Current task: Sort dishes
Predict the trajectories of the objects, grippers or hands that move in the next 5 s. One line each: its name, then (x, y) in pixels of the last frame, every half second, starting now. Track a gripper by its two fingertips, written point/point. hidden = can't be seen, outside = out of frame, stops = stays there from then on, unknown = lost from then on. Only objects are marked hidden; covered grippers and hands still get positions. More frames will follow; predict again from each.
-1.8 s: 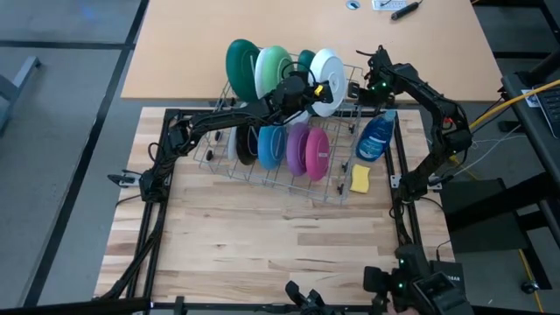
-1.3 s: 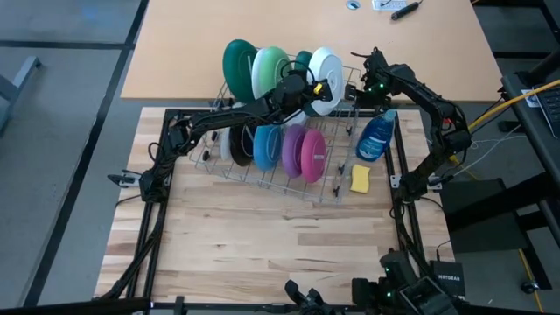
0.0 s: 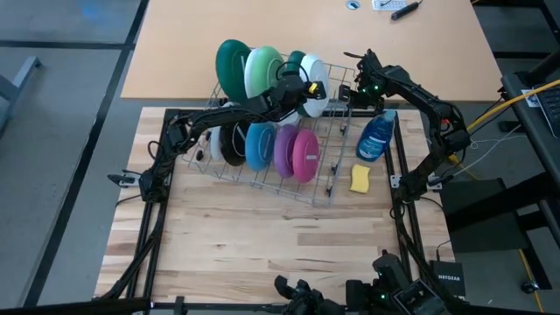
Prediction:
white plate: (313, 86) (317, 87) (320, 88) (325, 82) (323, 89) (322, 78) (317, 83) (316, 91) (319, 94) stops
robot's left gripper: (314, 81)/(316, 81) (315, 89)/(317, 88) (321, 87)/(323, 87) (324, 83)/(326, 83) (321, 84)/(323, 84) (322, 75)/(324, 75) (318, 76)/(320, 76) (314, 83)/(317, 83) (312, 79)/(318, 78) (313, 65)/(320, 64) (309, 46)/(317, 47)

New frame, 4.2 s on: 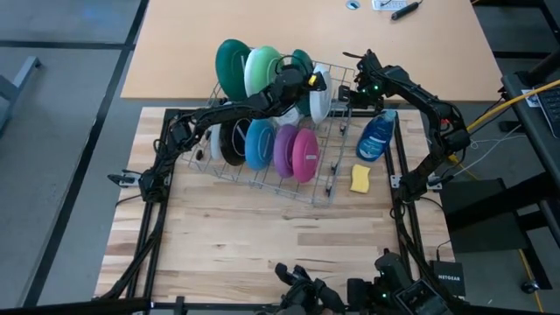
robot's left gripper: (312, 73)/(319, 72) (315, 62)/(321, 61) (305, 36)/(313, 38) (270, 56)/(277, 62) (225, 82)/(231, 90) (217, 121)/(220, 129) (229, 145)/(229, 153) (216, 151)/(215, 160) (214, 160)/(213, 167) stops
robot's right gripper: (345, 110)/(346, 110) (346, 109)/(348, 109) (347, 108)/(349, 109) (347, 108)/(349, 108) (348, 108)/(355, 109) (353, 94)/(361, 96) (360, 69)/(366, 70) (345, 87)/(351, 84) (329, 124)/(333, 118) (318, 172)/(322, 166) (321, 183)/(326, 176)

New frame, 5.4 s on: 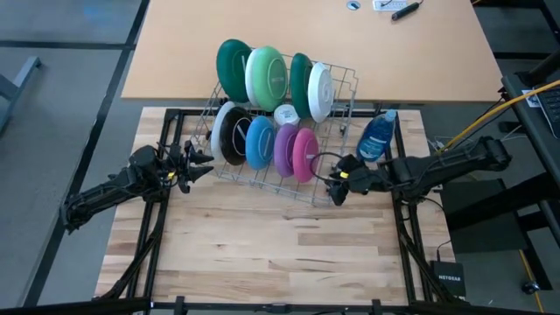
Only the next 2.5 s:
robot's right gripper: (325, 183)/(331, 176) (323, 183)/(328, 176) (335, 201)/(335, 192) (350, 199)/(349, 191) (360, 197)/(358, 189) (363, 196)/(360, 188)

